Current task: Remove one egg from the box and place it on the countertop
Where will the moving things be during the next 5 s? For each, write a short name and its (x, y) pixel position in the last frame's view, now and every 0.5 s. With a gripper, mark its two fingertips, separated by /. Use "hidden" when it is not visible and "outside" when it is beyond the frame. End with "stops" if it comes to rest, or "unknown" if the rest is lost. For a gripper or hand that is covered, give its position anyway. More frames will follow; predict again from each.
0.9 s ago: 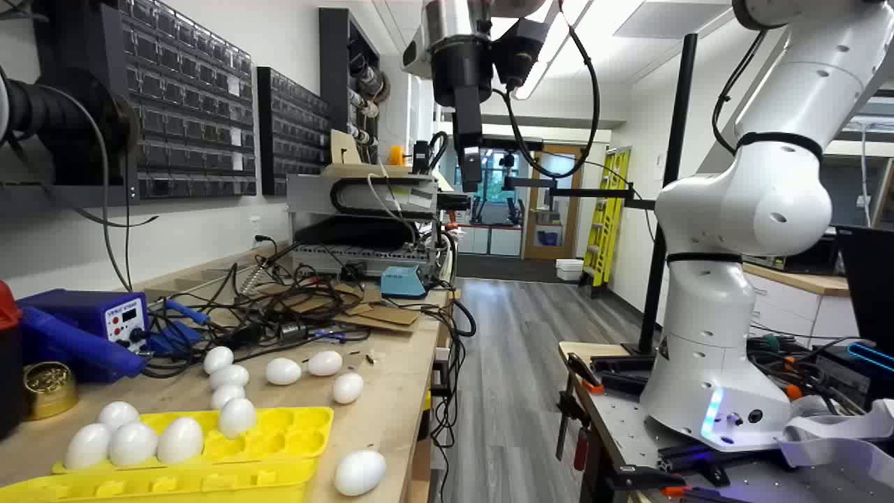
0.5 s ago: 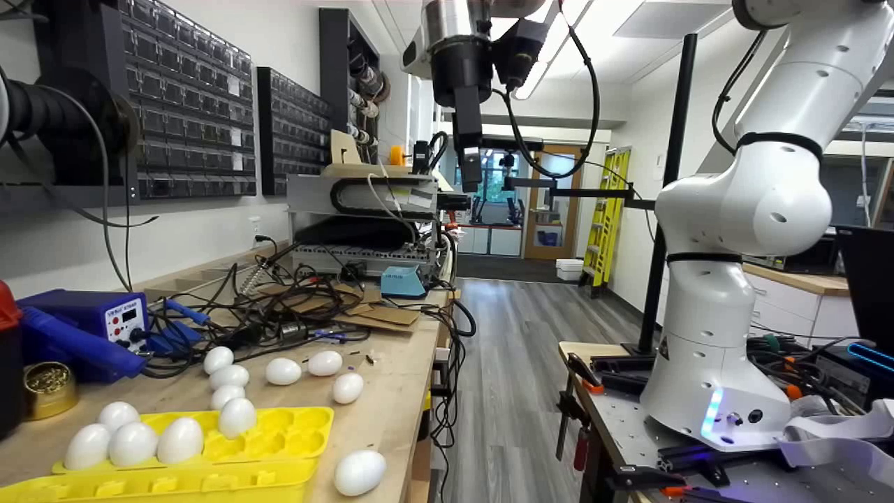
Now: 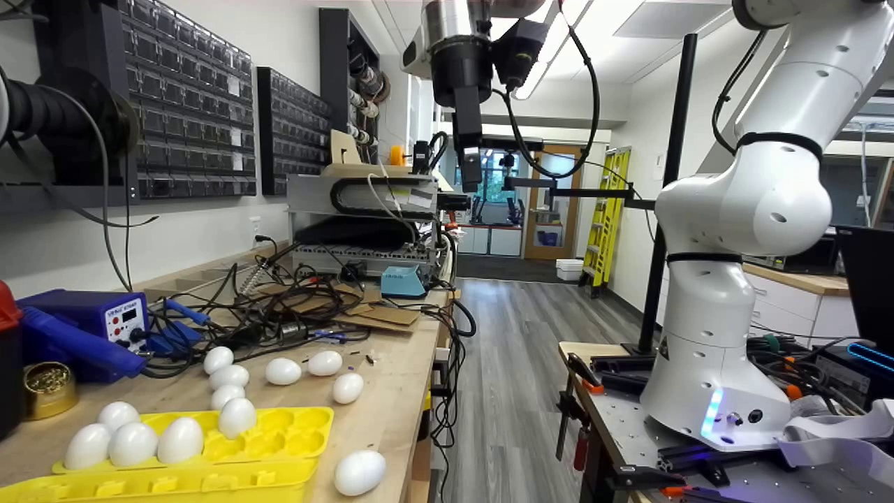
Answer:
gripper: (469, 191)/(471, 184) (468, 192)/(470, 185) (425, 206)/(420, 204) (362, 243)/(343, 256) (335, 247)/(309, 263) (334, 256)/(309, 275) (300, 278)/(269, 300) (273, 304)/(240, 334) (252, 323)/(218, 359) (251, 347)/(219, 387) (259, 363)/(228, 404)

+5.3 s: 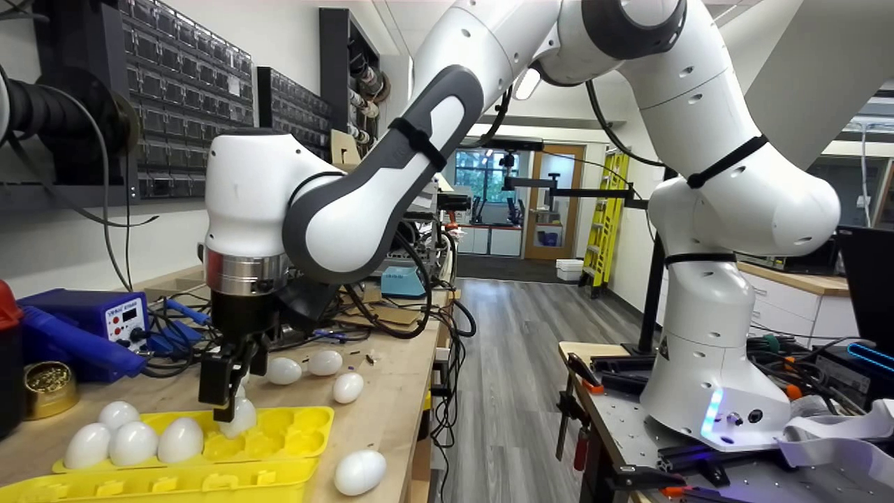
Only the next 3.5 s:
white egg: (237, 418) (237, 418) (233, 418) (227, 411) (224, 380) (249, 363) (271, 376) (295, 389)
gripper: (256, 373)/(225, 415) (253, 392)/(227, 431) (242, 407)/(226, 431) (234, 400)/(217, 423) (230, 366)/(213, 386) (257, 350)/(242, 368) (277, 365)/(265, 383) (289, 359)/(269, 390)

